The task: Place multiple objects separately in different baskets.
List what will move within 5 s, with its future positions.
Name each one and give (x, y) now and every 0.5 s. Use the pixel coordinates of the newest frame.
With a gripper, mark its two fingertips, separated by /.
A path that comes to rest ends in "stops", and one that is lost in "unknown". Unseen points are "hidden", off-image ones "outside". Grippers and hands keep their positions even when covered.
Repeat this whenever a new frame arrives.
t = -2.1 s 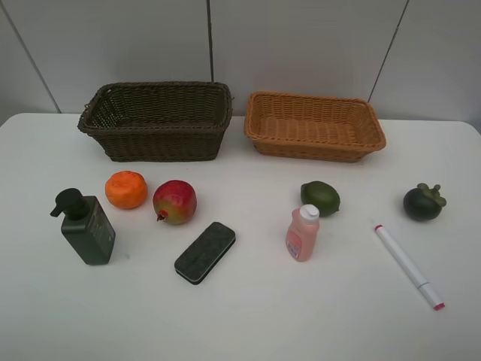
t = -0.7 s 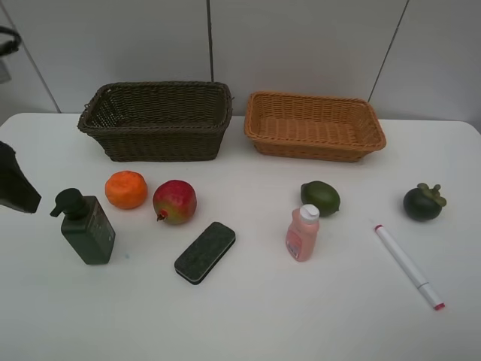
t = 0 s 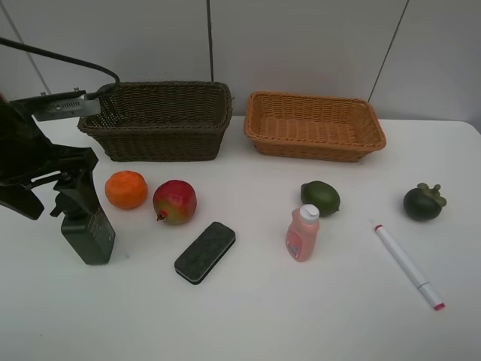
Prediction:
dark green pump bottle: (86, 228) (86, 228) (83, 229) (86, 146) (108, 87) (137, 105) (149, 110) (150, 110) (150, 110) hidden hidden
left gripper: (37, 218)/(95, 213) (47, 228)/(101, 224) (56, 232)/(88, 232) (57, 150)/(93, 151) (74, 84)/(113, 84) (100, 92)/(139, 90) (88, 83)/(136, 79) (65, 108)/(122, 100) (104, 181)/(161, 196) (166, 223)/(215, 250) (186, 235)/(228, 266)

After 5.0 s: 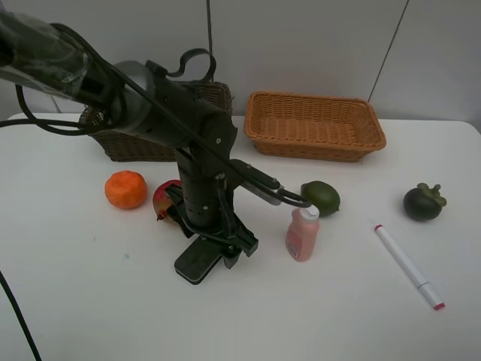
black board eraser: (205, 253) (205, 253) (205, 255) (212, 231) (227, 149) (207, 135) (195, 126) hidden hidden hidden (194, 129)
left gripper: (187, 236)/(229, 267) (188, 237)/(229, 268) (193, 241)/(224, 263) (202, 218)/(231, 236) (210, 130)/(243, 142) (176, 102)/(215, 109) (153, 102)/(197, 108) (144, 146)/(191, 156) (136, 190)/(186, 203) (145, 196)/(190, 210) (152, 213)/(191, 225)

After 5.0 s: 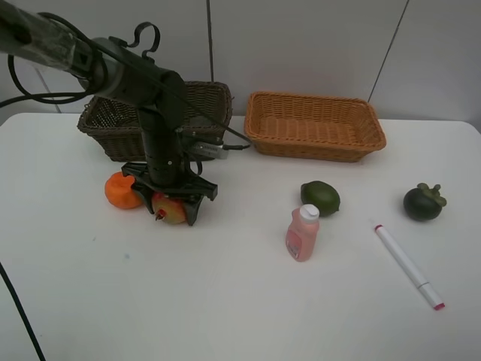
red pomegranate: (173, 202) (192, 165) (258, 96) (319, 123) (348, 123) stops
orange tangerine: (125, 190) (125, 190) (125, 190) (125, 190) (125, 190) (125, 190) (125, 190) (125, 190) (128, 190) (126, 190) (216, 90)
left gripper: (152, 213)/(191, 225) (175, 178)/(215, 186) (229, 96)/(269, 100) (235, 98)/(274, 103) (199, 100)/(244, 106) (139, 137)/(188, 146) (89, 190)/(139, 203) (99, 191)/(145, 201) (109, 198)/(150, 208) (105, 200)/(150, 206) (198, 97)/(243, 102)

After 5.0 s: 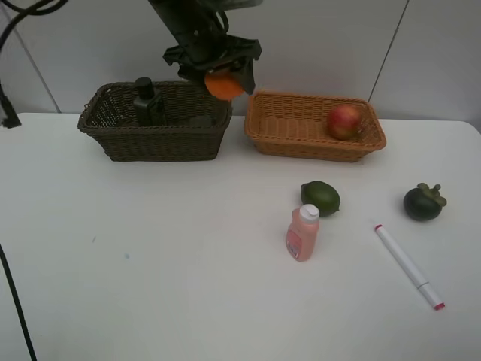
orange tangerine: (224, 82) (283, 106) (302, 113) (320, 120) stops
left gripper: (206, 89)/(250, 93) (261, 91)/(298, 98) (212, 82)/(255, 90) (159, 76)/(207, 84) (12, 116)/(55, 120) outside outside outside outside outside outside

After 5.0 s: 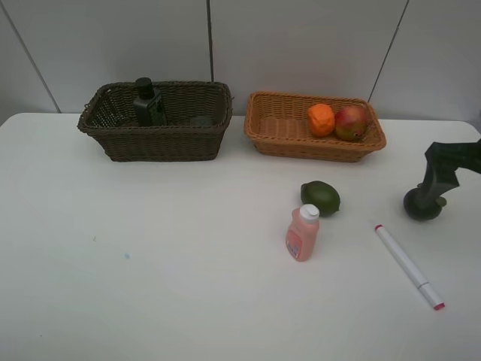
white marker with pink ends: (410, 267) (410, 267) (410, 267) (405, 236) (399, 196) (372, 160) (309, 131) (246, 103) (216, 91) stops
right gripper: (421, 205)/(479, 214) (386, 231)/(447, 233) (373, 254)/(429, 252) (376, 231)/(418, 229) (382, 193)/(407, 191) (362, 155)/(378, 155) (297, 119)/(317, 122) (232, 82)/(256, 88) (203, 65)/(241, 70) (221, 82)/(272, 81) (270, 150)/(322, 138)

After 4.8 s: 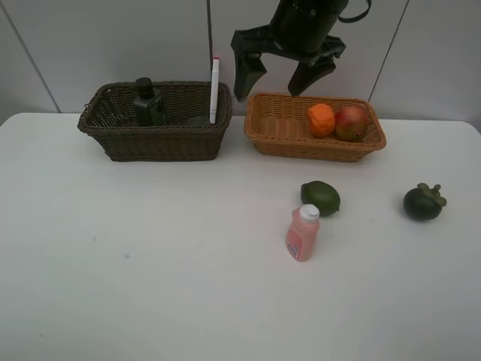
pink bottle with white cap: (303, 233) (303, 233) (303, 233) (303, 233) (298, 214) (291, 184) (279, 145) (218, 79) (210, 100) (214, 107) (215, 108)
right gripper: (239, 100)/(292, 95) (300, 202)/(352, 183) (293, 225)/(342, 202) (287, 249)/(331, 221) (282, 234)/(320, 209) (279, 198)/(307, 180) (270, 154)/(290, 142) (209, 85)/(229, 78) (193, 91)/(226, 85) (199, 82)/(245, 74) (227, 76)/(280, 63)

